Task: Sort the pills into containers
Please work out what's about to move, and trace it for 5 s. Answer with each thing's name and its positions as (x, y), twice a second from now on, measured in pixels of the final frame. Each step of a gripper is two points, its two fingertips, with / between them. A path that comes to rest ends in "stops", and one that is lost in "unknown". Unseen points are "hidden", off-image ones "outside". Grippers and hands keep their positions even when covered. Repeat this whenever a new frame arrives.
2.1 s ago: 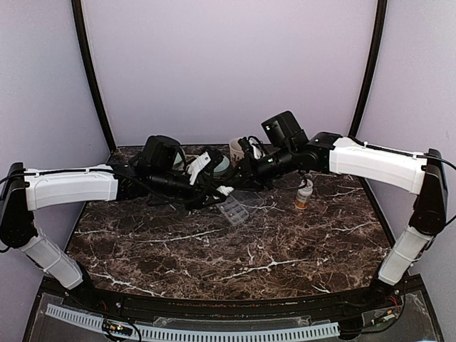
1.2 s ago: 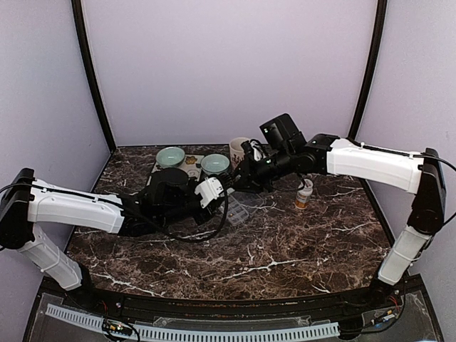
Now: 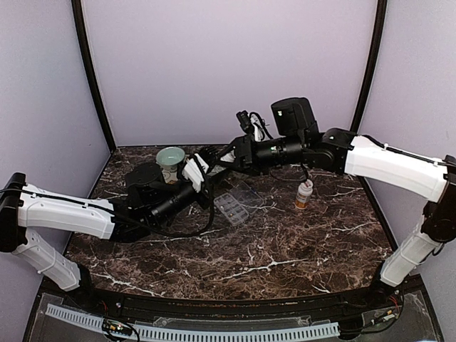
small white pill bottle: (228, 158) (230, 163) (230, 162) (231, 159) (235, 162) (243, 169) (243, 175) (242, 176) (243, 177) (242, 177) (236, 172)
robot's left gripper: (223, 161)/(231, 169) (228, 164)/(235, 173) (229, 166)/(236, 175) (227, 160)/(233, 168) (230, 155)/(235, 162) (243, 176)/(243, 183) (242, 181)/(241, 187) (242, 182)/(242, 188) (243, 184)/(242, 190) (242, 181)/(242, 187) (237, 173)/(241, 182)
robot's right gripper: (213, 162)/(222, 167) (219, 165)/(229, 167) (227, 171)/(239, 170) (233, 175)/(245, 172) (245, 173)/(255, 166) (250, 169)/(259, 160) (248, 174)/(256, 166) (246, 177)/(252, 171) (245, 178)/(249, 175) (244, 176)/(248, 173) (240, 170)/(245, 170)

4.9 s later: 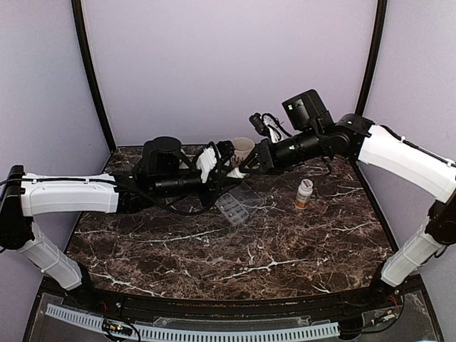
small white pill bottle: (237, 173) (233, 166) (234, 157) (241, 155) (243, 169) (242, 171) (242, 172) (241, 173) (238, 170) (235, 170) (234, 167)
robot's left gripper: (237, 173)/(241, 181) (234, 165)/(239, 174) (231, 159)/(235, 167) (242, 168)/(242, 174) (243, 176)/(242, 181) (243, 178)/(241, 182) (243, 179)/(241, 183) (242, 179)/(241, 184) (240, 172)/(242, 180) (233, 167)/(239, 176) (230, 164)/(237, 173)
robot's right gripper: (240, 170)/(245, 170) (237, 161)/(244, 162) (246, 148)/(257, 147) (248, 160)/(258, 154) (246, 165)/(254, 158) (244, 172)/(251, 166) (243, 173)/(249, 168) (243, 173)/(247, 170) (239, 168)/(245, 167) (235, 166)/(241, 166) (234, 162)/(240, 163)

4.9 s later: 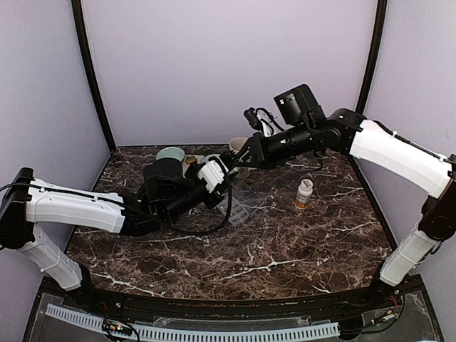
small white pill bottle: (234, 167) (234, 167) (236, 166) (242, 167) (261, 179) (296, 206) (311, 215) (312, 216) (311, 216) (319, 212) (321, 206)
robot's left gripper: (230, 164)/(237, 173) (230, 164)/(237, 173) (232, 164)/(243, 179) (231, 163)/(247, 184) (224, 163)/(242, 182) (218, 164)/(237, 181) (215, 165)/(237, 185) stops
robot's right gripper: (234, 163)/(240, 163) (234, 162)/(240, 163) (237, 161)/(243, 161) (243, 161)/(249, 161) (262, 172)/(268, 171) (297, 203)/(304, 200) (312, 210)/(318, 209) (312, 211)/(318, 210) (310, 211)/(316, 210) (318, 208)/(324, 207) (320, 201)/(326, 200)

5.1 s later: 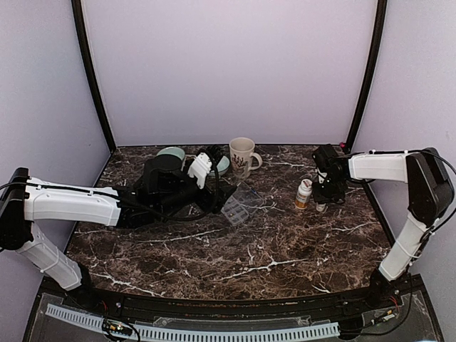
robot's left gripper: (213, 167)/(236, 187) (213, 167)/(236, 188) (210, 168)/(233, 186) (206, 179)/(228, 192) (198, 186)/(218, 193) (199, 197)/(216, 202) (207, 206)/(211, 207) (212, 213)/(213, 213) (217, 216)/(217, 216) stops
robot's right gripper: (320, 200)/(326, 199) (318, 199)/(329, 198) (321, 191)/(334, 191) (312, 171)/(325, 171) (277, 180)/(288, 179) (266, 190)/(276, 189) (264, 193)/(273, 192) (263, 195)/(272, 194) (261, 196)/(270, 195) (258, 197)/(266, 196) (254, 194)/(262, 193)

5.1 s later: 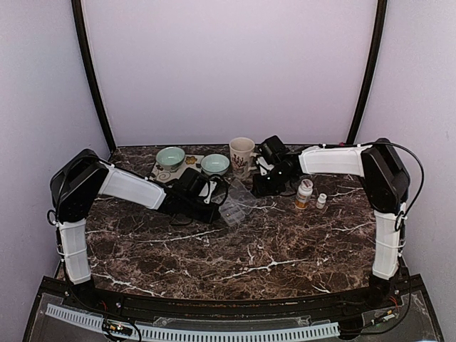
clear plastic pill organizer: (234, 202) (231, 203) (228, 203) (228, 205) (228, 207) stops
robot's left gripper: (219, 216)/(219, 217) (219, 216)/(219, 216) (219, 216)/(219, 216) (211, 222)/(211, 222) (207, 221)/(207, 221) (205, 209)/(207, 209) (200, 210)/(201, 210) stops
robot's right gripper: (252, 194)/(260, 193) (241, 195)/(249, 194) (232, 197)/(240, 196) (227, 209)/(234, 208) (225, 209)/(233, 207) (225, 206)/(234, 204) (220, 207)/(229, 204) (218, 210)/(229, 206) (217, 210)/(235, 202) (216, 211)/(235, 201) (216, 214)/(235, 206)

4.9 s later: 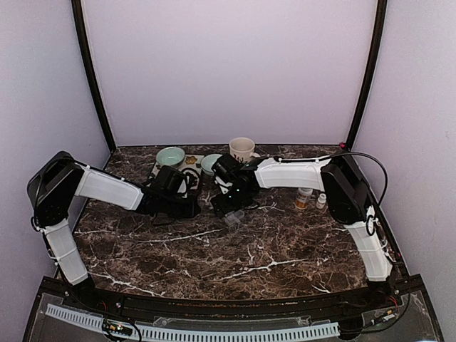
robot's left gripper: (199, 210)/(200, 210) (200, 208)/(201, 208) (200, 201)/(201, 201) (208, 187)/(209, 186) (211, 192)/(213, 192) (213, 196)/(215, 196) (213, 197)/(215, 197) (213, 202)/(214, 202) stops

